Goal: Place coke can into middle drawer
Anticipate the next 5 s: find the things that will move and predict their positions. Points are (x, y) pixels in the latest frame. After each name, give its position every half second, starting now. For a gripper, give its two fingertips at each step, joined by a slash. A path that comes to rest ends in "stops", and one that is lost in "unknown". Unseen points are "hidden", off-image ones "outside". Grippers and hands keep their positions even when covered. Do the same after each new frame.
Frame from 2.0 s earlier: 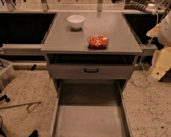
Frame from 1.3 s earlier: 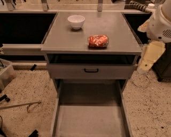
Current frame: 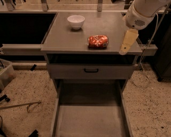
red coke can: (98, 41) (98, 41) (98, 41) (98, 41) (98, 41) (98, 41) (98, 41) (98, 41) (98, 41) (99, 43) (100, 48)
robot gripper: (122, 54)/(123, 19) (117, 47)/(119, 13) (108, 46)/(111, 16) (101, 47)/(103, 19) (97, 48)/(99, 21) (97, 49)/(100, 24) (99, 51)/(103, 28) (98, 51)/(101, 32) (98, 48)/(99, 36) (101, 50)/(102, 37) (102, 55)/(104, 42)

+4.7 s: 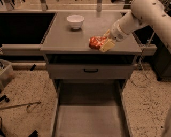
red coke can: (99, 43) (101, 50) (103, 56) (108, 65) (118, 86) (113, 92) (104, 101) (97, 109) (95, 108) (94, 103) (93, 98)
robot gripper: (102, 51)/(103, 37) (103, 58)/(104, 44) (105, 63)/(106, 49) (111, 73)/(111, 58) (121, 95)/(121, 79) (116, 101)/(115, 85) (107, 110)/(106, 95) (99, 116)/(98, 102) (97, 116)/(96, 101) (95, 110)/(96, 98) (93, 105)/(95, 94)

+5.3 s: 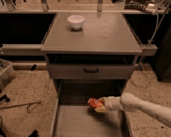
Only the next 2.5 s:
red coke can: (96, 104) (98, 108) (96, 108) (94, 109) stops
robot gripper: (96, 110)/(98, 100) (98, 114)/(100, 104) (96, 115)/(99, 104) (94, 115)/(97, 105) stops

